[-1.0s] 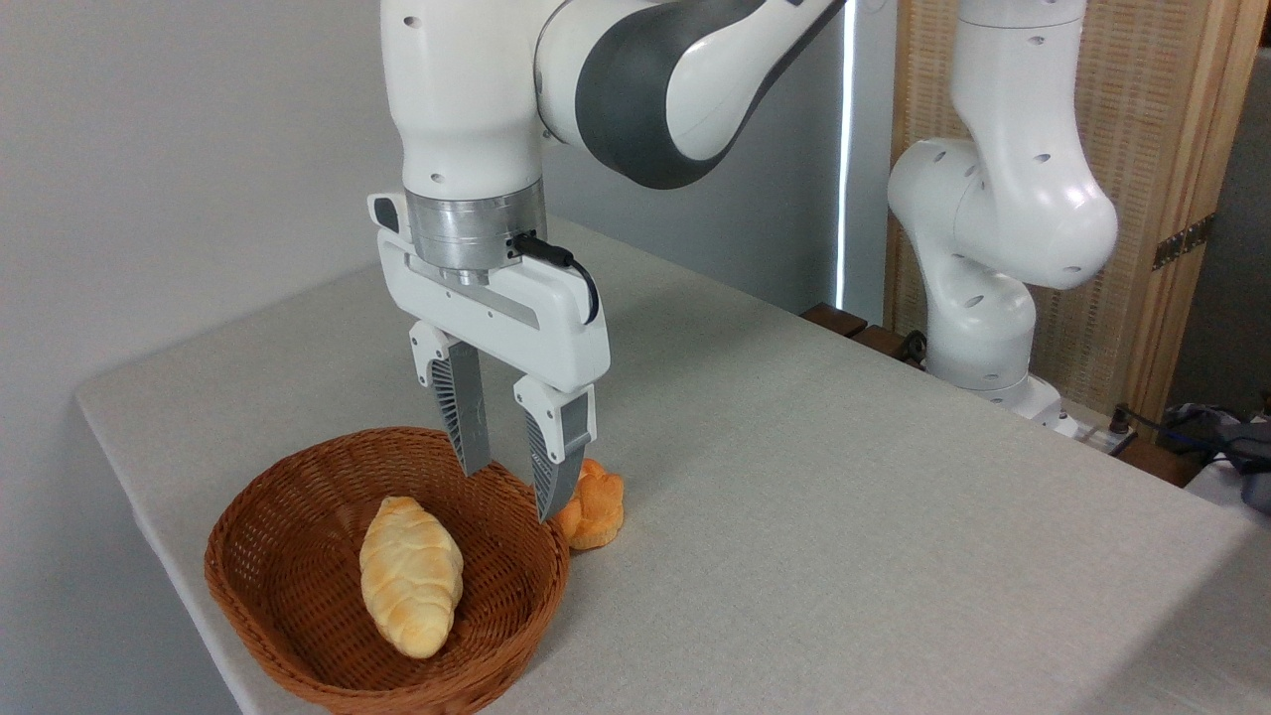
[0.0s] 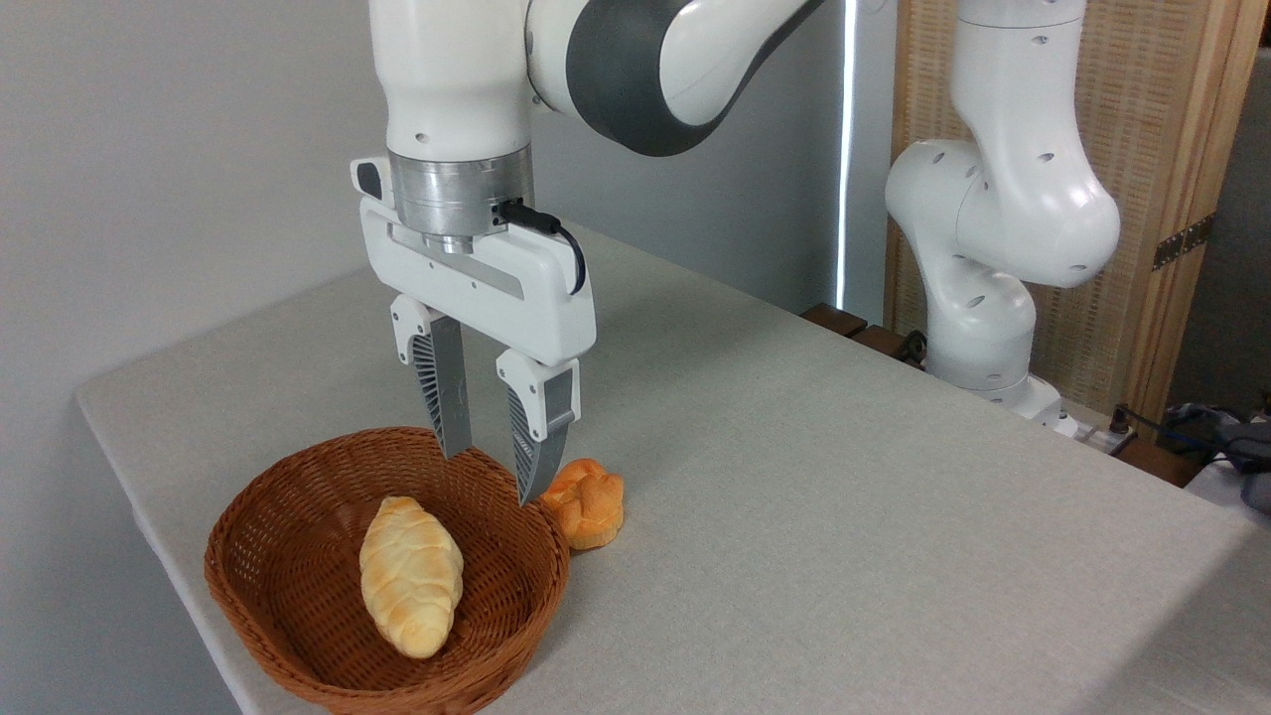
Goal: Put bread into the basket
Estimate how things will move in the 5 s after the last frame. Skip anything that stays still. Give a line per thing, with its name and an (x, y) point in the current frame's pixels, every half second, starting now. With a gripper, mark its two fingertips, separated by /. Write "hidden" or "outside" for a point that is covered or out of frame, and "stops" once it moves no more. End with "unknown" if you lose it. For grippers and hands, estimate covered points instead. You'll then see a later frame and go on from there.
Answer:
orange bread roll: (578, 505) (578, 505) (578, 505) (578, 505) (576, 507) (573, 510) (572, 510) (573, 506) (575, 497) (512, 436) (455, 392)
white gripper with grey fingers: (453, 457)/(526, 505) (459, 457)/(532, 505) (493, 455)/(560, 505) (547, 452)/(606, 499) (560, 465)/(614, 514) (562, 483)/(612, 532) (562, 487)/(610, 535) (566, 486)/(607, 524) (571, 473)/(609, 509) (512, 406)/(540, 440) (458, 361)/(483, 396)

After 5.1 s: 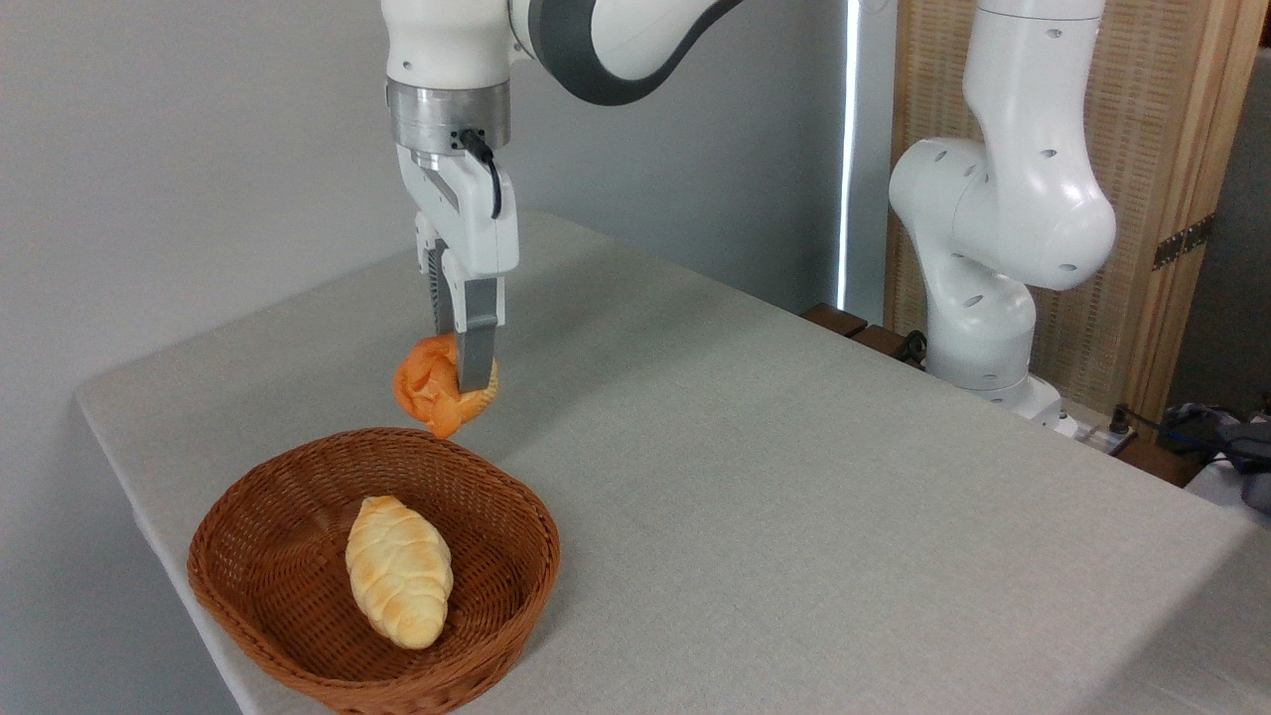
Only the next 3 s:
orange bread roll: (445, 385) (372, 438) (332, 477) (328, 494) stops
white gripper with grey fingers: (449, 353)/(473, 389) (374, 408)/(405, 446) (326, 437)/(371, 489) (334, 437)/(388, 491) (373, 436)/(432, 488) (426, 439)/(488, 487) (469, 441)/(532, 487)

